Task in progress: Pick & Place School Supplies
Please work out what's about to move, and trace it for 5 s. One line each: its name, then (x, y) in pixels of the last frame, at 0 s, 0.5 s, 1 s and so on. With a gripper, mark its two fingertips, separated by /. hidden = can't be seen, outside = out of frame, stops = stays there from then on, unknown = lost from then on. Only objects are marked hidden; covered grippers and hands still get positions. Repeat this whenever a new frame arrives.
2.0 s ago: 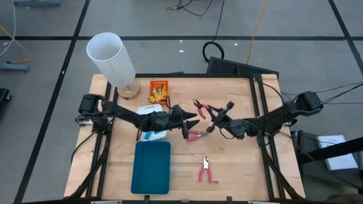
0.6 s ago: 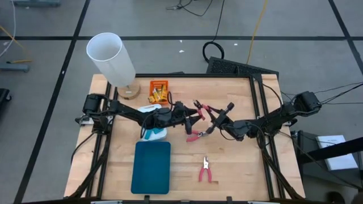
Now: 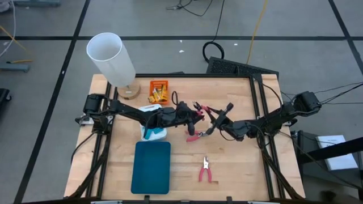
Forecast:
pink-handled pliers: (200, 111) (191, 121) (168, 149) (153, 168) stops
pink-handled pliers: (205, 169) (205, 169) (205, 169) (205, 169) (205, 169) (205, 169) (205, 169) (205, 169) (205, 155) (204, 141) (204, 126)
robot's left gripper: (202, 113)/(204, 115) (195, 112)/(196, 114) (167, 163)/(167, 166) (148, 173)/(149, 176) (147, 167)/(152, 176) (153, 159)/(158, 171) (158, 149)/(163, 161) (160, 144)/(166, 155) (161, 143)/(166, 154) (165, 140)/(171, 152) (180, 138)/(185, 151)
robot's right gripper: (205, 109)/(206, 108) (204, 112)/(208, 108) (206, 114)/(210, 108) (206, 113)/(210, 108) (202, 127)/(204, 121) (206, 160)/(206, 153) (210, 176)/(212, 171) (208, 174)/(211, 170) (212, 169)/(213, 168) (203, 151)/(204, 150) (207, 122)/(208, 121)

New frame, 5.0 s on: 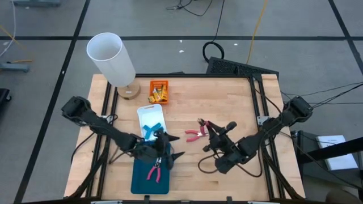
pink-handled pliers: (204, 126) (201, 128) (199, 130) (197, 131) (197, 131) (194, 134) (179, 145) (163, 154) (146, 163) (149, 162) (149, 163)
robot's left gripper: (180, 138)/(185, 151) (187, 127)/(194, 137) (193, 129)/(197, 140) (199, 132)/(202, 142) (199, 131)/(201, 136) (199, 136)/(199, 138) (182, 151)/(182, 154) (157, 169)/(158, 171) (146, 168)/(147, 170) (146, 165)/(149, 169) (146, 161)/(153, 169)
robot's right gripper: (207, 122)/(208, 121) (205, 123)/(205, 122) (201, 125)/(202, 124) (199, 126)/(200, 125) (200, 127)/(201, 126) (199, 130)/(201, 128) (203, 133)/(205, 130) (198, 135)/(199, 132) (197, 135)/(199, 132) (193, 140)/(195, 135) (200, 138)/(201, 131)

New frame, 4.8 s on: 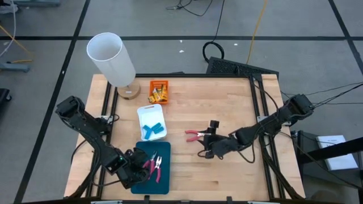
pink-handled pliers: (196, 135) (196, 135) (196, 135) (196, 135) (196, 134) (196, 133) (197, 126) (198, 118) (198, 116) (193, 120) (171, 143)
robot's left gripper: (145, 163)/(150, 170) (149, 156)/(156, 165) (158, 155)/(163, 164) (161, 153)/(166, 162) (164, 150)/(169, 159) (175, 139)/(180, 148) (186, 126)/(191, 135) (195, 117)/(199, 128) (195, 115)/(199, 123) (197, 115)/(198, 117) (179, 128)/(180, 131)
robot's right gripper: (197, 139)/(198, 132) (203, 138)/(203, 131) (203, 139)/(203, 133) (203, 137)/(203, 134) (201, 134)/(201, 131) (203, 135)/(203, 131) (203, 128)/(204, 125) (204, 122)/(206, 119) (204, 121)/(206, 118) (204, 122)/(206, 117) (205, 128)/(210, 119)

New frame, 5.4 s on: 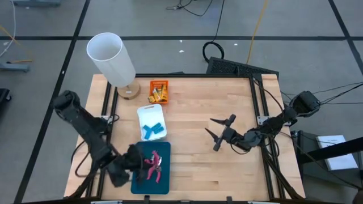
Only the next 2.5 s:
robot's left gripper: (154, 161)/(155, 164) (152, 166)/(154, 169) (154, 159)/(158, 167) (155, 147)/(154, 158) (154, 138)/(153, 147) (145, 127)/(142, 135)
robot's right gripper: (205, 128)/(210, 119) (205, 127)/(210, 119) (205, 127)/(210, 119) (205, 132)/(209, 123) (205, 147)/(204, 137) (216, 136)/(215, 126)

